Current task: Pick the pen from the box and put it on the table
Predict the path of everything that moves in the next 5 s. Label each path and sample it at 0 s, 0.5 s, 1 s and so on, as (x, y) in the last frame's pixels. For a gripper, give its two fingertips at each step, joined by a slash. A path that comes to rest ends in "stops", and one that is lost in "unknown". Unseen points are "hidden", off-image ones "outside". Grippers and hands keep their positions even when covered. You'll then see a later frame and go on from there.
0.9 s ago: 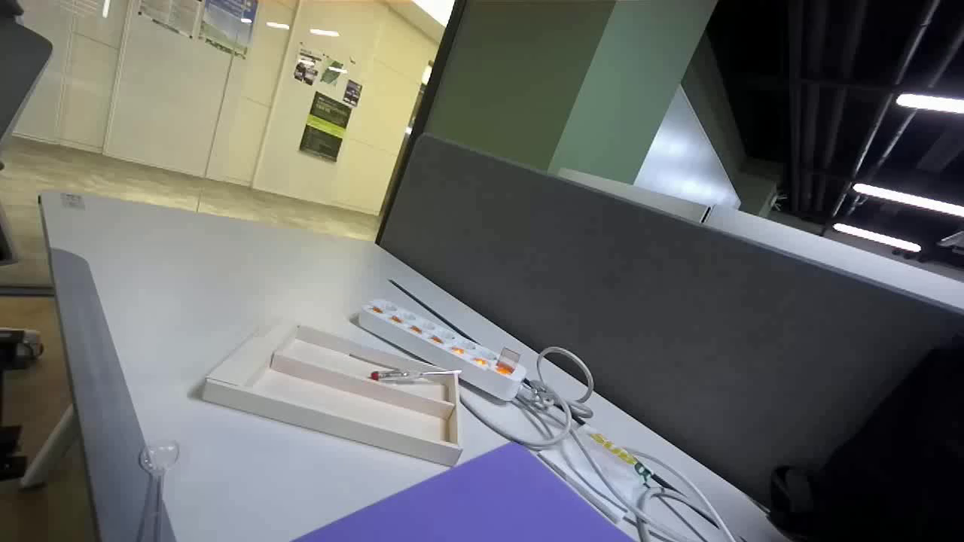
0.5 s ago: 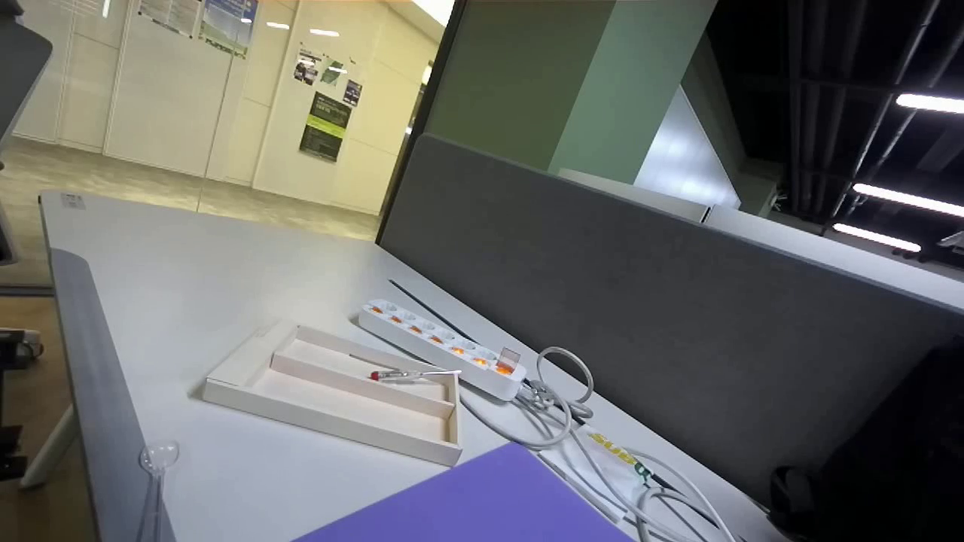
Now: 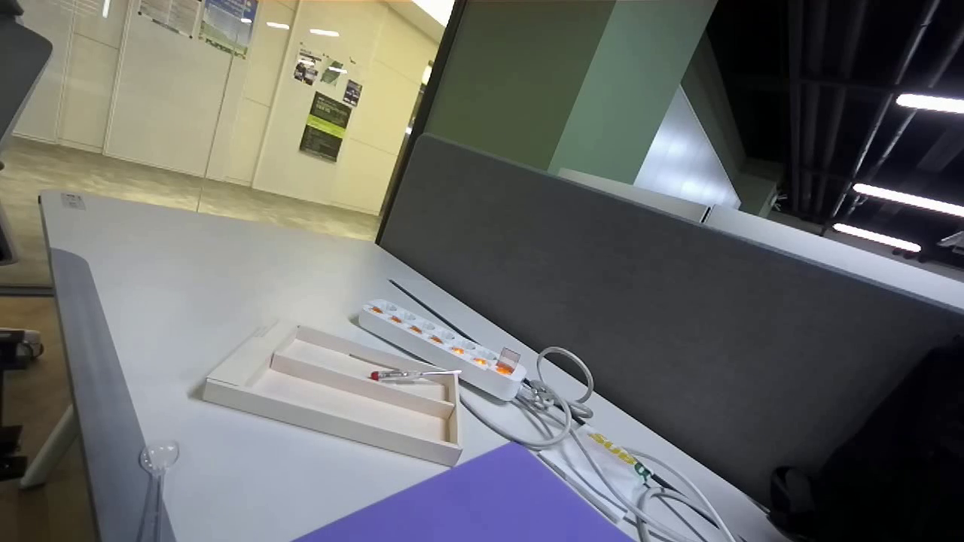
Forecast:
clear pen with red cap: (411, 375) (411, 375) (411, 375) (411, 375) (411, 375) (411, 375) (411, 375) (411, 375) (411, 375) (410, 375) (428, 355)
shallow beige cardboard box: (342, 391) (342, 391) (342, 391) (342, 391) (342, 391) (342, 391) (342, 391) (342, 391) (342, 391) (343, 390) (356, 420)
gripper: outside outside/(562, 29) (602, 290)/(506, 259) (468, 340)/(413, 297) (464, 340)/(414, 304) (470, 342)/(418, 307) (469, 353)/(413, 328) (454, 367)/(401, 345) (441, 379)/(398, 359) (423, 379)/(405, 371) (435, 359)/(427, 355)

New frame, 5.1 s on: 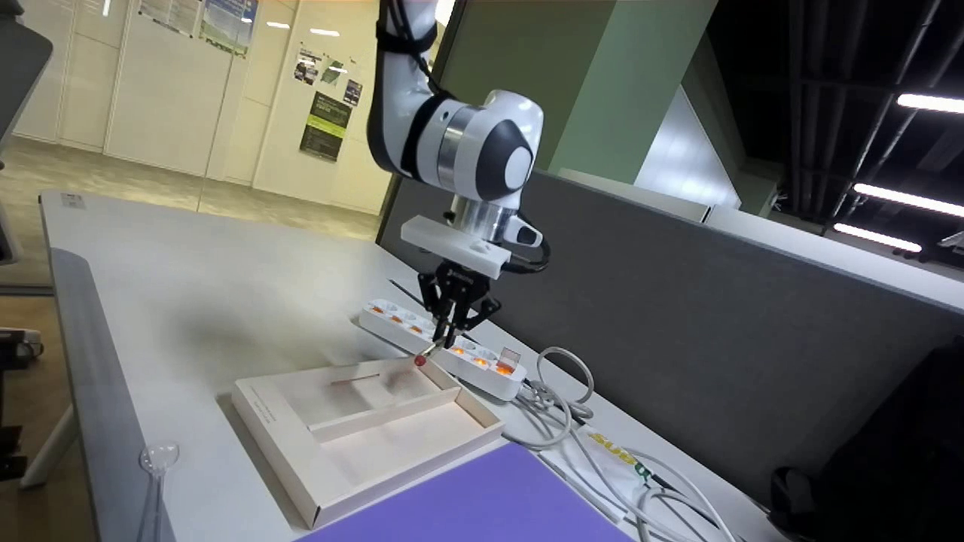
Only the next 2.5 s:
clear pen with red cap: (434, 348) (468, 351) (480, 408) (478, 449) (471, 470) (464, 491)
gripper: (448, 345)/(440, 341) (493, 337)/(484, 331) (504, 414)/(496, 405) (497, 466)/(490, 455) (487, 491)/(481, 478) (486, 511)/(476, 483)

